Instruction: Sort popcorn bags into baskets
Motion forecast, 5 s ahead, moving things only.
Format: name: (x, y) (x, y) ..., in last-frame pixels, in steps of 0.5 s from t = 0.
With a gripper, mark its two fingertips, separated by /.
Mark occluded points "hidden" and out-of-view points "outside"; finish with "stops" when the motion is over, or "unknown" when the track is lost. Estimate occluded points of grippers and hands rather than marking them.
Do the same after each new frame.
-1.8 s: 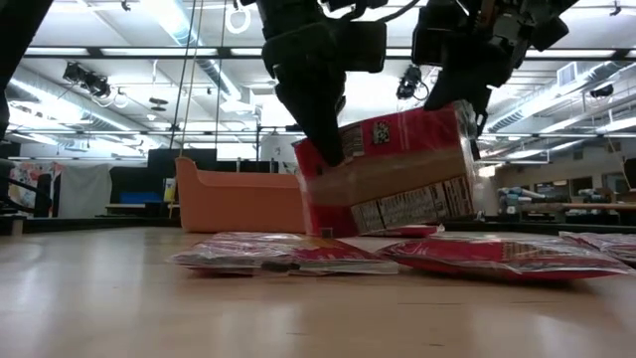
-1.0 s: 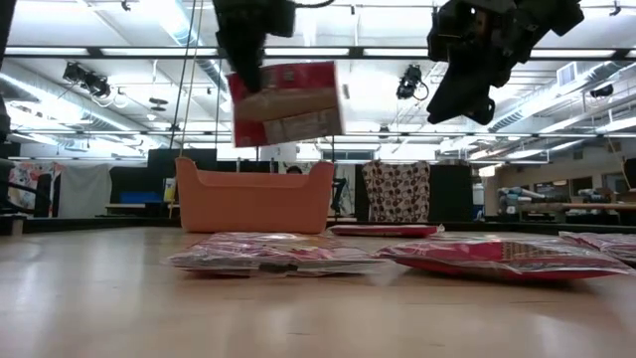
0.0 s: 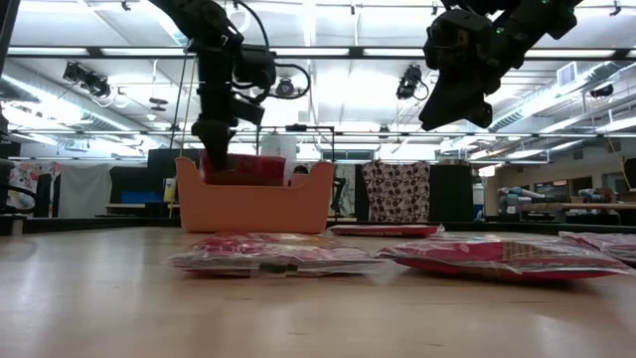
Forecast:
red popcorn bag: (385, 231) (385, 231) (385, 231) (385, 231) (387, 231) (390, 228) (371, 202) (364, 163) (357, 124) (350, 85) (299, 54)
robot's left gripper: (223, 169)/(222, 171) (221, 139)/(220, 134) (200, 128)/(198, 122) (192, 113)/(190, 109) (195, 101)/(193, 97) (215, 89)/(213, 82) (259, 107)/(259, 98) (311, 130)/(318, 118) (329, 113)/(333, 95) (324, 91)/(325, 88) (281, 60)/(282, 59)
robot's right gripper: (420, 120)/(423, 128) (420, 136)/(421, 141) (407, 199)/(402, 192) (414, 233)/(410, 220) (412, 237)/(411, 226) (413, 234)/(413, 233) (397, 179)/(397, 179) (403, 133)/(403, 133) (386, 65)/(386, 66) (377, 44)/(376, 52) (374, 10)/(373, 26)

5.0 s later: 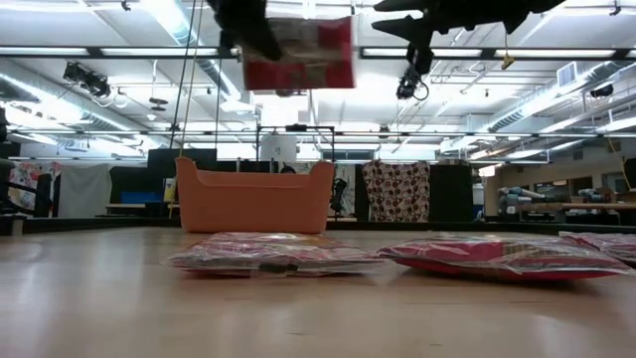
red popcorn bag: (299, 54) (268, 108) (257, 150) (253, 169) (255, 179) (254, 184) stops
red popcorn bag: (504, 258) (504, 258) (504, 258) (504, 258) (504, 258) (504, 258) (504, 258) (508, 257) (503, 256) (487, 258) (483, 260)
red popcorn bag: (279, 255) (279, 255) (279, 255) (279, 255) (279, 255) (279, 255) (279, 255) (279, 255) (279, 255) (270, 255) (264, 255)
robot's left gripper: (281, 60)/(282, 59) (253, 108)/(253, 108) (242, 150)/(243, 151) (235, 169)/(236, 171) (228, 150)/(229, 156) (269, 91)/(270, 78) (263, 83)/(266, 66) (242, 94)/(246, 78) (237, 94)/(242, 78) (240, 90)/(244, 72) (243, 87)/(247, 69)
robot's right gripper: (374, 10)/(373, 26) (379, 26)/(379, 42) (376, 36)/(377, 50) (379, 47)/(380, 61) (379, 47)/(381, 60) (443, 87)/(439, 101) (544, 126)/(516, 145) (614, 211)/(550, 203) (552, 257)/(513, 237) (505, 241)/(480, 226) (508, 233)/(479, 216)

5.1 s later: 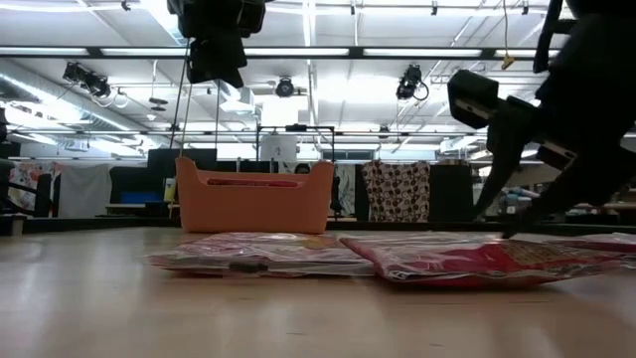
red popcorn bag: (483, 260) (471, 262) (445, 262) (438, 258) (430, 254) (427, 253) (427, 253) (433, 253) (396, 239) (365, 226) (358, 220)
red popcorn bag: (264, 255) (261, 255) (235, 256) (235, 256) (235, 256) (235, 256) (235, 256) (232, 253) (245, 252) (254, 253) (254, 253)
red popcorn bag: (613, 249) (607, 249) (592, 250) stops
robot's left gripper: (242, 86)/(246, 68) (243, 86)/(247, 68) (245, 83)/(250, 64) (266, 54)/(269, 31) (276, 93)/(278, 70) (305, 162)/(290, 162) (331, 201)/(307, 220) (333, 229)/(312, 245) (306, 236)/(306, 237) (300, 202)/(300, 202) (299, 199)/(299, 199)
robot's right gripper: (505, 236)/(478, 218) (486, 265)/(460, 246) (463, 249)/(441, 230) (441, 229)/(440, 228) (447, 159)/(443, 159) (460, 102)/(455, 113) (488, 78)/(483, 90) (479, 71)/(475, 83) (468, 57)/(461, 68) (401, 142)/(398, 149) (406, 204)/(393, 205)

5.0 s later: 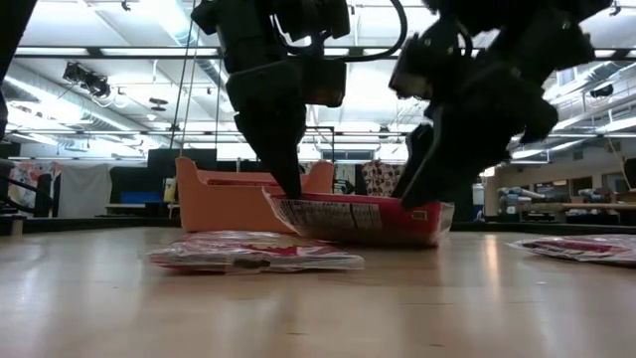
red popcorn bag: (358, 220) (350, 238) (350, 238) (350, 238) (353, 239) (349, 227) (355, 211) (366, 193) (378, 174) (376, 133) (347, 105)
robot's left gripper: (299, 199)/(299, 199) (300, 198)/(300, 198) (334, 195)/(332, 201) (339, 214)/(331, 226) (335, 230)/(328, 247) (332, 239)/(331, 240) (330, 182)/(331, 182) (361, 138)/(361, 138) (365, 136)/(371, 124) (351, 148)/(356, 133) (341, 136)/(342, 135)
robot's right gripper: (406, 204)/(393, 205) (397, 218)/(386, 207) (413, 227)/(401, 216) (427, 174)/(418, 168) (428, 164)/(419, 159) (434, 159)/(422, 155) (415, 135)/(405, 135) (409, 160)/(402, 156) (410, 165)/(409, 164) (391, 121)/(390, 122) (386, 91)/(384, 94)

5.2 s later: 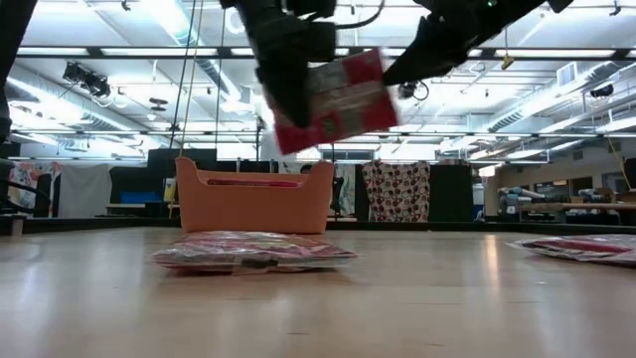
red popcorn bag: (331, 101) (277, 101) (256, 150) (254, 165) (255, 173) stops
red popcorn bag: (255, 252) (255, 252) (255, 252) (255, 252) (255, 252) (255, 252) (257, 252) (267, 249) (280, 219) (281, 154) (269, 128)
robot's left gripper: (311, 130)/(312, 129) (260, 120)/(260, 120) (240, 165)/(240, 166) (239, 161)/(237, 167) (267, 134)/(255, 132) (259, 144)/(229, 151) (234, 208)/(191, 228) (232, 231)/(188, 253) (224, 239)/(220, 241) (280, 133)/(280, 132) (250, 128)/(250, 128)
robot's right gripper: (383, 80)/(384, 84) (393, 89)/(398, 94) (391, 95)/(397, 101) (395, 101)/(401, 107) (403, 103)/(405, 111) (406, 93)/(406, 104) (418, 85)/(415, 98) (419, 86)/(416, 100) (422, 80)/(417, 95) (420, 57)/(408, 74) (402, 70)/(403, 77)

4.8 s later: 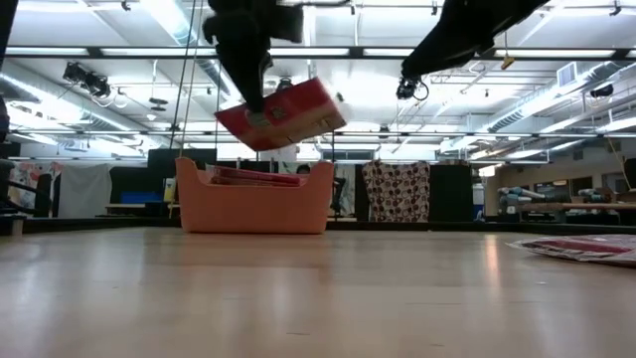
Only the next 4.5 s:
red popcorn bag: (281, 115) (249, 148) (249, 169) stops
red popcorn bag: (592, 250) (592, 250) (592, 250) (592, 250) (592, 249) (591, 249) (520, 244) (432, 239) (414, 238) (413, 238)
robot's left gripper: (261, 115)/(261, 114) (236, 143)/(236, 143) (234, 158)/(233, 160) (246, 144)/(248, 143) (260, 134)/(260, 129) (248, 94)/(250, 87) (255, 54)/(255, 42) (244, 86)/(241, 75) (244, 87)/(243, 74) (248, 85)/(247, 72)
robot's right gripper: (403, 68)/(403, 76) (399, 67)/(401, 74) (404, 80)/(405, 89) (430, 95)/(424, 106) (609, 112)/(567, 138) outside (432, 204)/(428, 207) (434, 162)/(416, 159) (475, 233)/(449, 218) (477, 248)/(454, 234)

